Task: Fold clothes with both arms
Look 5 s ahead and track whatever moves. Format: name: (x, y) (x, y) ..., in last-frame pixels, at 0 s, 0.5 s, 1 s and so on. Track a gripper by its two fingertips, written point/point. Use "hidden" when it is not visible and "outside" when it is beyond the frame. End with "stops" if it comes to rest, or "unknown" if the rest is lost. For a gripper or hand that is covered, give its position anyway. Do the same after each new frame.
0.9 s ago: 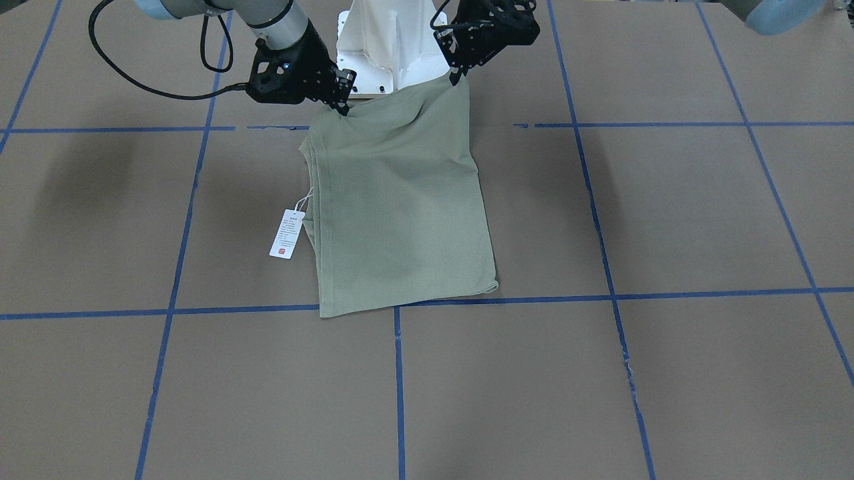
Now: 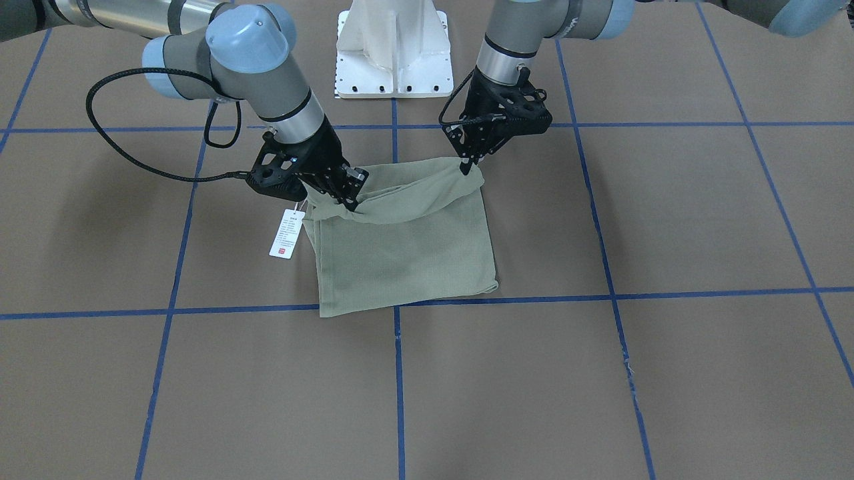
robot's left gripper: (467, 174)/(465, 174) (472, 212)/(470, 213) (500, 257)/(478, 262) (525, 258)/(480, 268) (592, 241)/(540, 244) (746, 248)/(679, 247) outside outside outside outside outside
robot's right gripper: (353, 209)/(351, 208) (354, 230)/(352, 230) (356, 270)/(342, 265) (375, 271)/(332, 255) (362, 234)/(311, 225) (196, 224)/(130, 223) outside outside outside outside outside

